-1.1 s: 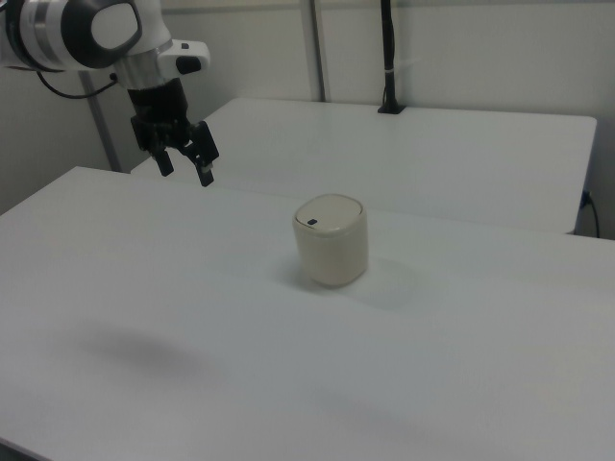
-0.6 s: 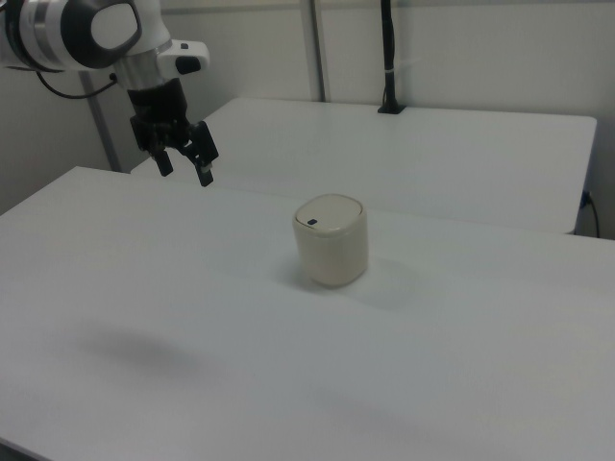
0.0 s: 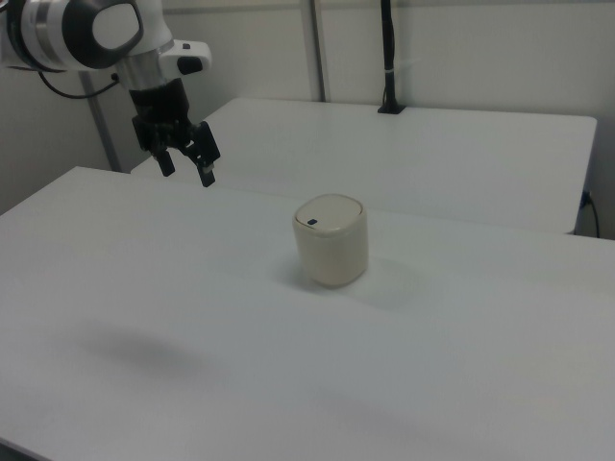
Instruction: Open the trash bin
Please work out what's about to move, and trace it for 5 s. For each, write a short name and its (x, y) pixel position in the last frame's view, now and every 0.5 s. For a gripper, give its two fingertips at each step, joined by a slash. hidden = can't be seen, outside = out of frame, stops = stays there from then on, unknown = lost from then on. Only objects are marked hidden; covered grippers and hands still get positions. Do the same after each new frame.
gripper: (210, 183)/(173, 174) (226, 182)/(201, 166) (282, 175)/(272, 158) (308, 193)/(308, 193) (317, 209)/(317, 209) (317, 216)/(317, 216) (313, 187)/(313, 187) (272, 152)/(271, 151) (221, 163)/(215, 154) (207, 173)/(179, 157) (217, 176)/(180, 167)

